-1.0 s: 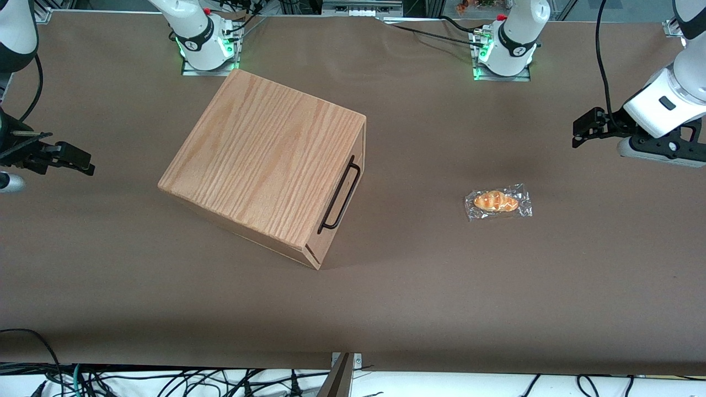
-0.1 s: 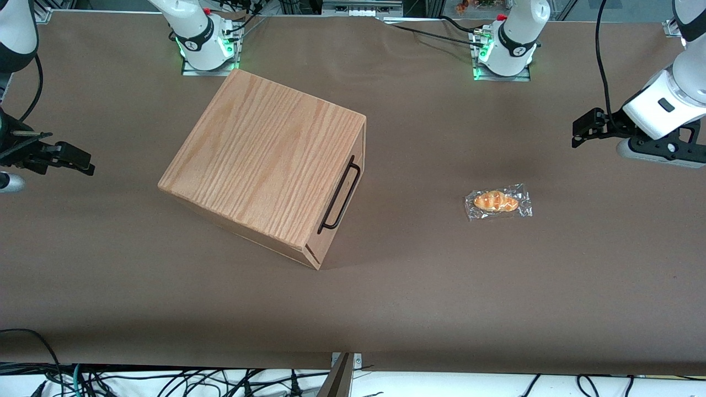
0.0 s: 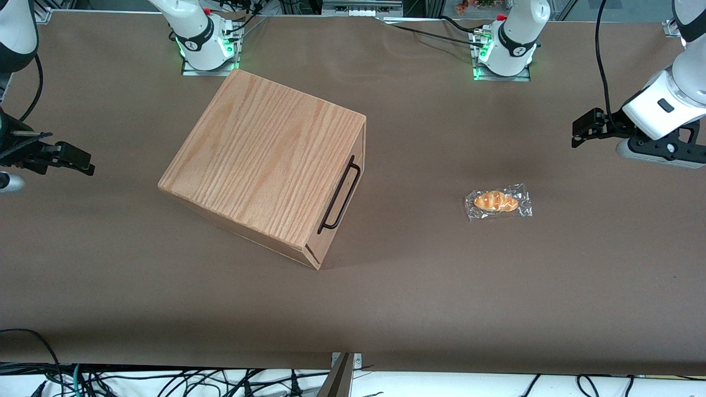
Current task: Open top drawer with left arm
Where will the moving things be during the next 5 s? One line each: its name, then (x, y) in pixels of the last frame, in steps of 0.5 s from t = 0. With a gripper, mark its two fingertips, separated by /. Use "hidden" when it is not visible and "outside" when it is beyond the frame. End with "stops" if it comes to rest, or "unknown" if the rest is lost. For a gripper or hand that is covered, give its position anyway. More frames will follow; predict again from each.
wooden top drawer with black handle: (280, 172) (280, 172) (280, 172) (280, 172) (280, 172) (280, 172) (280, 172) (280, 172) (281, 172) (293, 177) (318, 186)
gripper: (574, 144)/(619, 151) (573, 145)/(618, 152) (574, 144)/(618, 151) (521, 142)/(560, 155) (434, 167)/(467, 186) (363, 177)/(394, 198) (340, 186)/(370, 206) (341, 194)/(369, 213) (343, 196)/(372, 215) (354, 203)/(383, 223) (385, 216)/(415, 234)

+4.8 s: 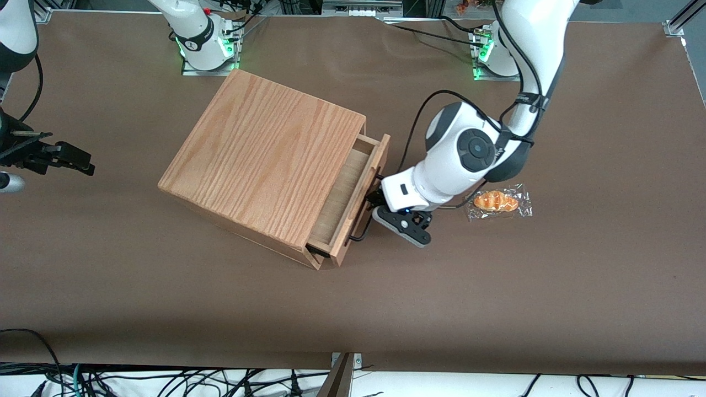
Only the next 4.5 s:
wooden top drawer with black handle: (308, 182) (330, 191) (353, 199) (365, 204) stops
gripper: (368, 209)/(398, 228) (396, 221)/(426, 238) (415, 228)/(445, 245) (424, 231)/(454, 248) (422, 225)/(451, 242) (429, 211)/(458, 230) (497, 194)/(530, 212) (560, 162)/(601, 179) (572, 167)/(617, 172) (571, 159)/(615, 160)

